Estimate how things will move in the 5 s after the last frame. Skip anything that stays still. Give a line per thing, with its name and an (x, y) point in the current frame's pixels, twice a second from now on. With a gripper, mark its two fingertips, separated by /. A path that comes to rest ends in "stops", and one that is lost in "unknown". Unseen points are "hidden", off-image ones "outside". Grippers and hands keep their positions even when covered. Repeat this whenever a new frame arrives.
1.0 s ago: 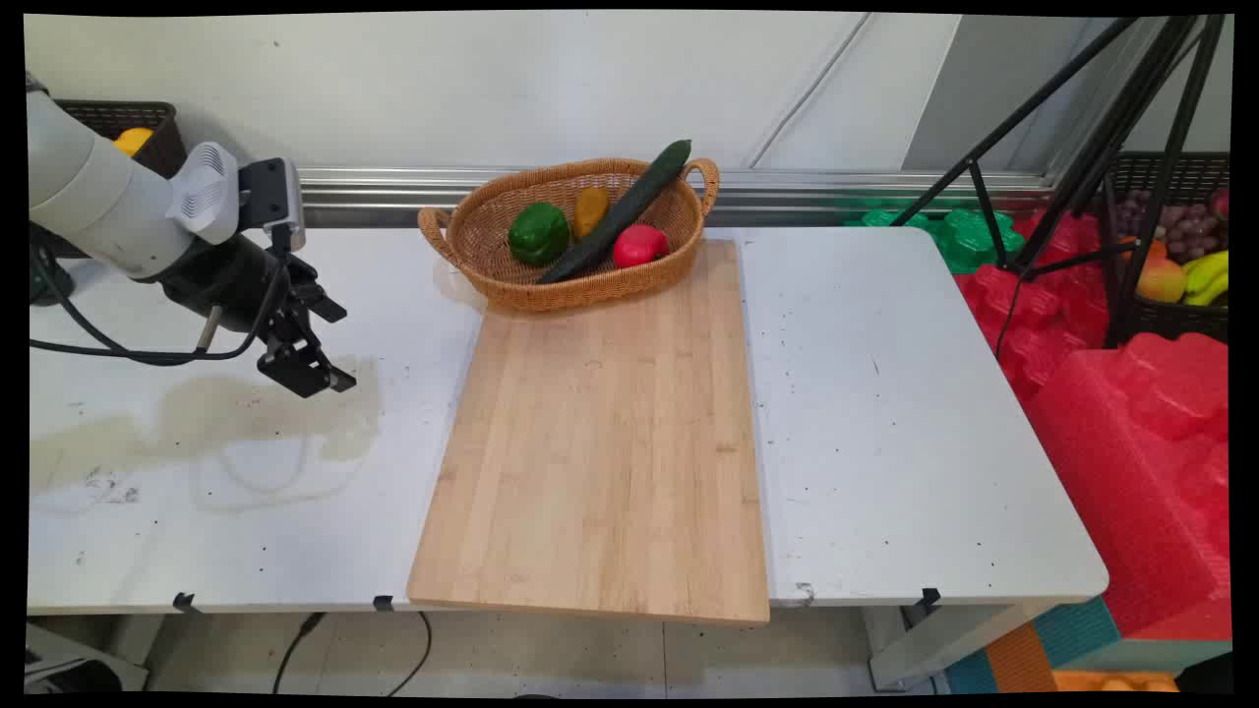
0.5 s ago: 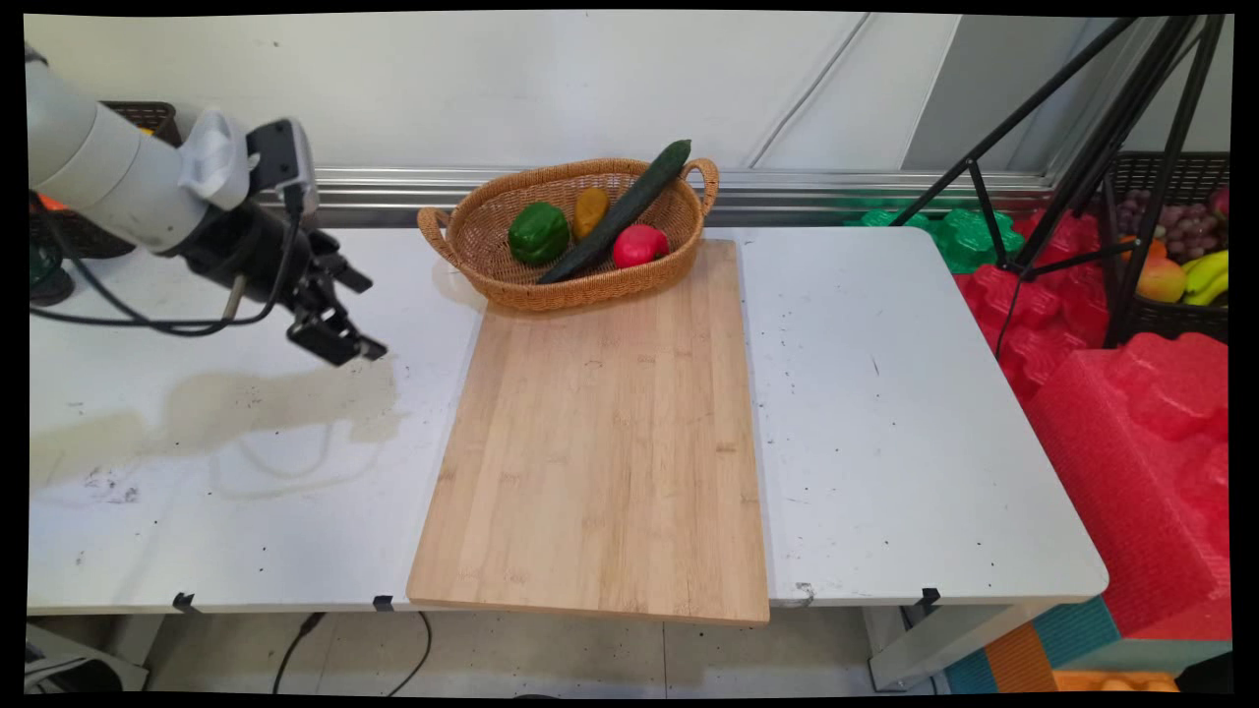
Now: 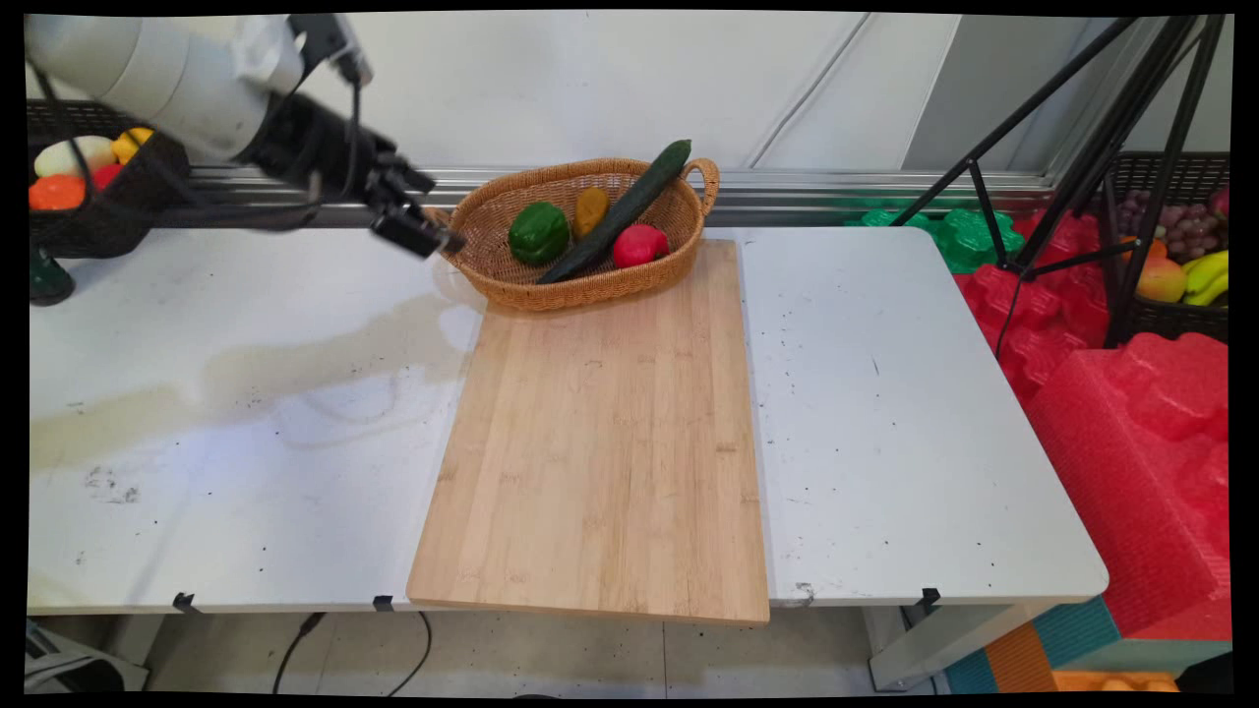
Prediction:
long dark green cucumber: (620, 214) (620, 214) (620, 214) (620, 214) (620, 214) (621, 203) (624, 178) (627, 159) (612, 207) (592, 278) (566, 377)
black robot gripper: (462, 246)/(433, 185) (534, 165)/(516, 130) (589, 143)/(596, 133) (627, 169)/(628, 156) (652, 200)/(639, 180) (663, 195)/(643, 173) (668, 162)/(647, 142) (672, 135)/(650, 117) (662, 186)/(640, 165) (647, 261)/(626, 235) (628, 364)/(609, 336)

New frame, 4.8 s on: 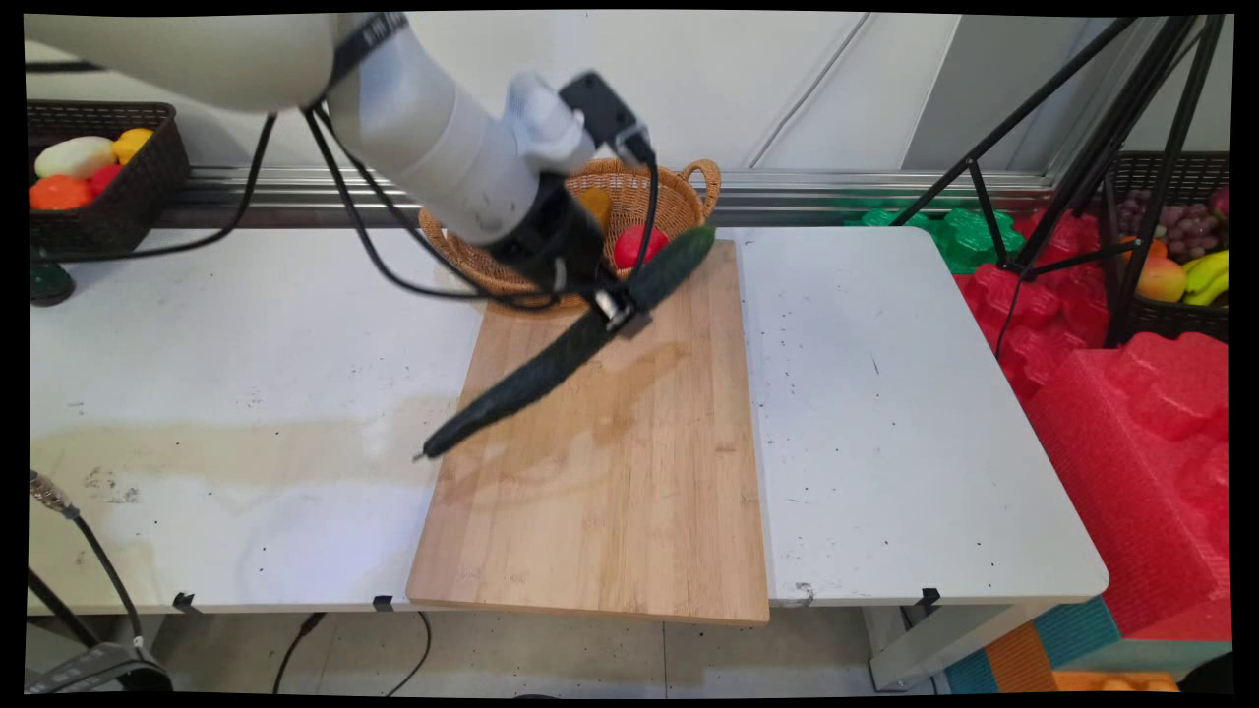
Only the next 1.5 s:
long dark green cucumber: (574, 344) (552, 425) (547, 464) (549, 475)
black robot gripper: (635, 330)/(616, 303) (617, 413)/(599, 386) (608, 452)/(592, 427) (617, 471)/(592, 432)

